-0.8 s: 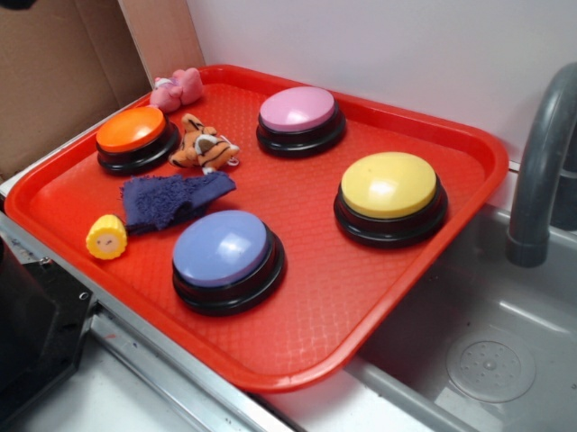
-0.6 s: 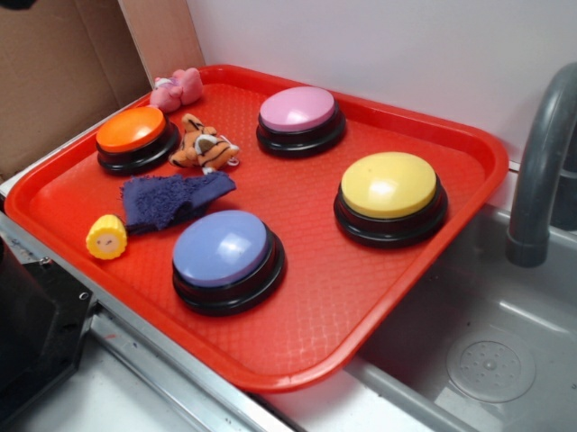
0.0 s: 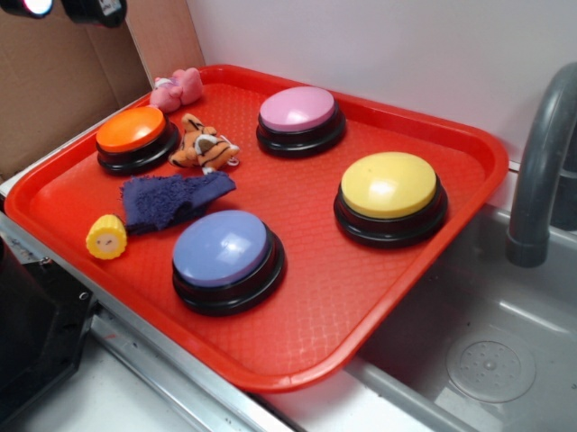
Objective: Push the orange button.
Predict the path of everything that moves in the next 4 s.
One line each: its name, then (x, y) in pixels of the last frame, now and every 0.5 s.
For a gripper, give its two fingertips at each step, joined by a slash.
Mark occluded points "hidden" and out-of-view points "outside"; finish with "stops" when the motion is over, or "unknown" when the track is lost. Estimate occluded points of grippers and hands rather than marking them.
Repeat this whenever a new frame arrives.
robot's right gripper: (46, 20)/(106, 25) (70, 81)/(129, 72) (57, 112)/(115, 109) (70, 112)/(125, 109) (77, 120)/(130, 116) (118, 122)/(170, 122) (85, 106)/(140, 107) (83, 80)/(140, 81) (81, 72)/(138, 75)

